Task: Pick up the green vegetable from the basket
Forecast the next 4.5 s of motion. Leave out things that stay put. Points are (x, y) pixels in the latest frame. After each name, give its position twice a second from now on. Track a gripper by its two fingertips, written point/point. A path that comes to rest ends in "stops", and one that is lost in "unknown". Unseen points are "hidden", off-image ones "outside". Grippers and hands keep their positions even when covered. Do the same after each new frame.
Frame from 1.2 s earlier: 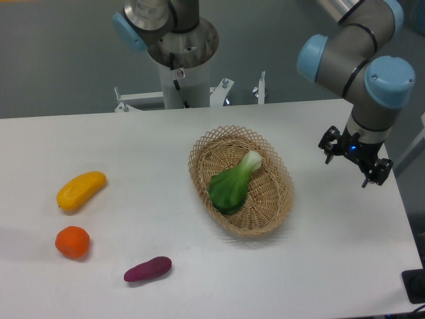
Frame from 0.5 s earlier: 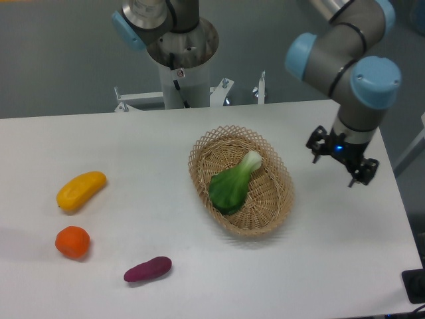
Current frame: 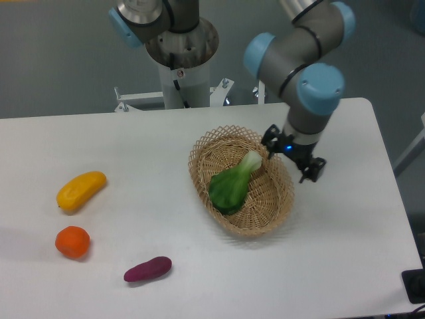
green bok choy: (233, 185) (233, 185) (233, 185) (233, 185) (235, 185) (251, 187) (281, 186) (317, 189) (329, 192) (334, 193)
gripper: (300, 178)/(271, 156) (268, 182)/(241, 159) (256, 185)/(229, 164) (244, 187)/(220, 168) (233, 182)/(232, 182) (245, 178)/(244, 178) (276, 174)/(275, 173) (313, 176)/(311, 176) (327, 180)/(326, 179) (330, 182)/(328, 181)

